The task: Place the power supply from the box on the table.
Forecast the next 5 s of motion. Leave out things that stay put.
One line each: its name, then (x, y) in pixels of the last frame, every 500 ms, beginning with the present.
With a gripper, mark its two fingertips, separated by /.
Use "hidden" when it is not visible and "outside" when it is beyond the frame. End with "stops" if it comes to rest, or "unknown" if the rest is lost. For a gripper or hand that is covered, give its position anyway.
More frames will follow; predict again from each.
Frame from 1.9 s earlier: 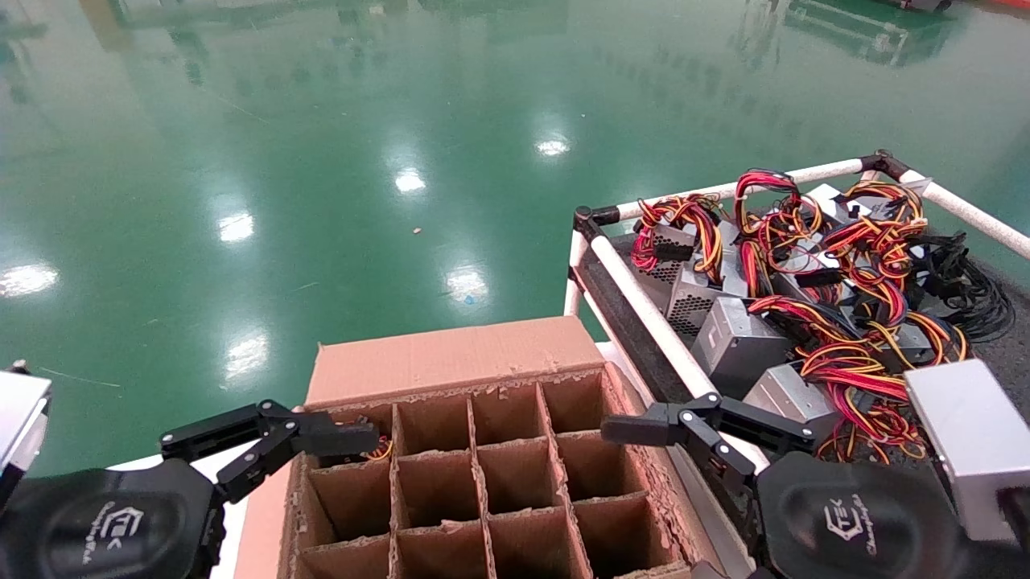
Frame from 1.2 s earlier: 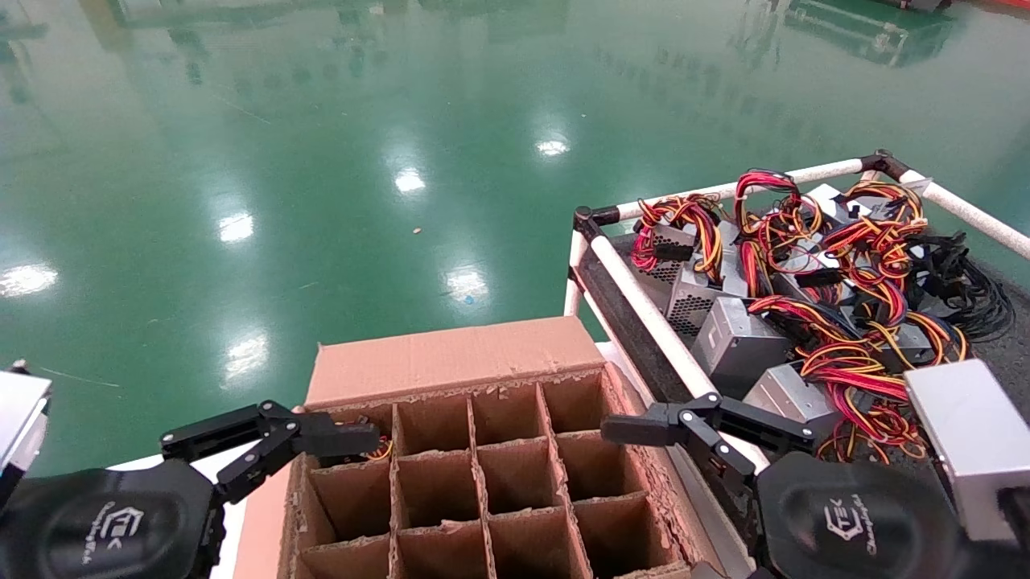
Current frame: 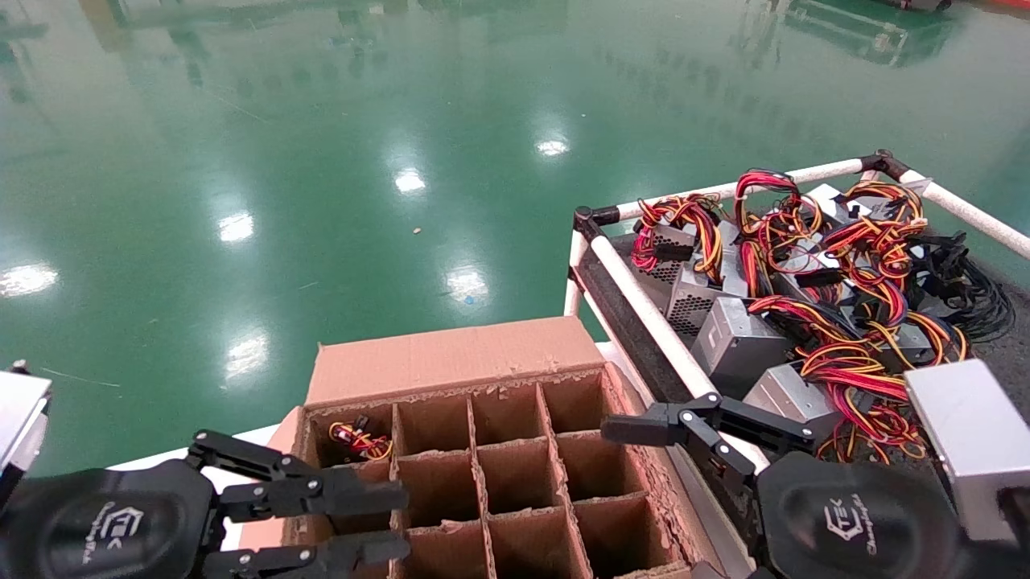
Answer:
left gripper: (407, 495)/(409, 545) (406, 508)/(409, 533) (406, 504)/(409, 537) (402, 476)/(400, 565) (388, 447)/(381, 577) (379, 437)/(371, 577) stops
right gripper: (602, 428)/(620, 577) (602, 428)/(620, 577) (596, 457)/(607, 577) (535, 496)/(524, 577) (449, 480)/(412, 574) (399, 434)/(352, 526) (383, 408)/(335, 492) (375, 408)/(329, 479) (367, 413)/(334, 464) (355, 423)/(341, 447) (337, 403)/(334, 418)

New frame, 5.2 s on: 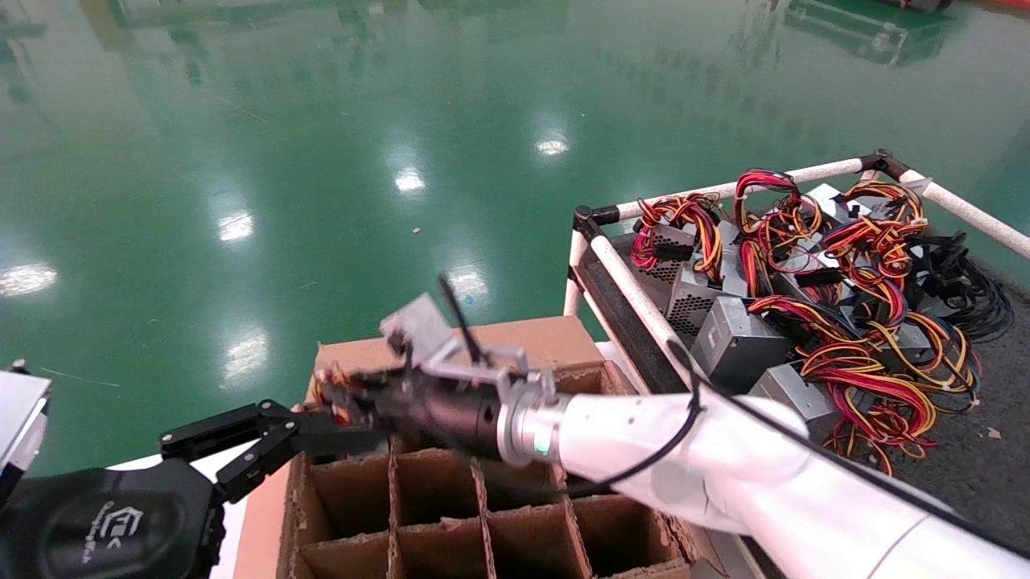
grey power supply with coloured cables: (349, 445) (362, 314) (430, 106) (779, 58) hidden hidden hidden hidden (1002, 398) (989, 402) (985, 402)
right gripper: (328, 386)/(327, 404) (314, 214)/(310, 226) (362, 0)/(357, 0) outside outside outside outside outside outside outside (948, 321)/(957, 337)

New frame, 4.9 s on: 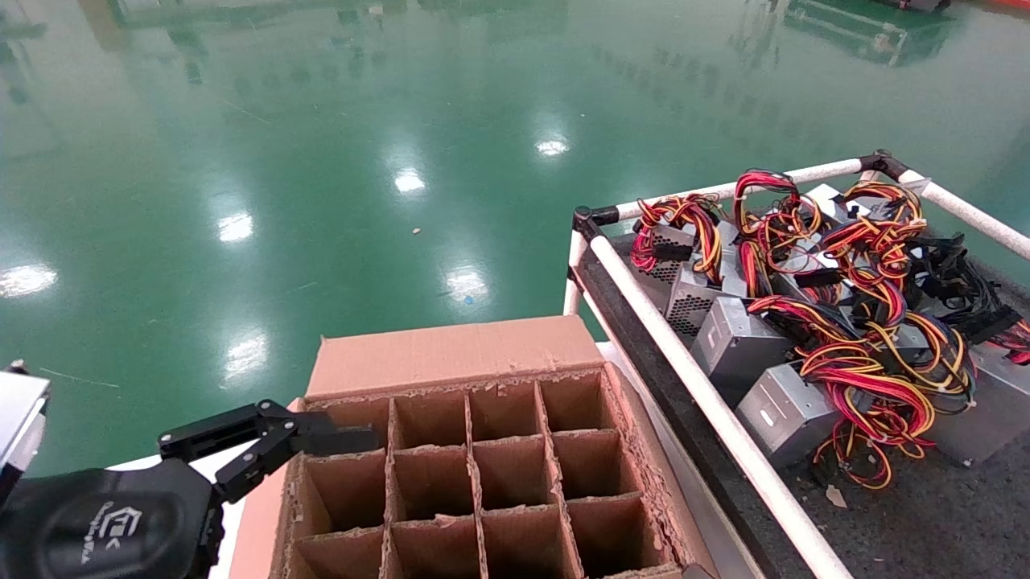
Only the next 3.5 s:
right gripper: (943, 318)/(953, 335) (966, 332)/(976, 345) outside outside (889, 223)/(880, 243) (789, 244)/(756, 289) (682, 318)/(657, 421) (591, 457)/(605, 577)

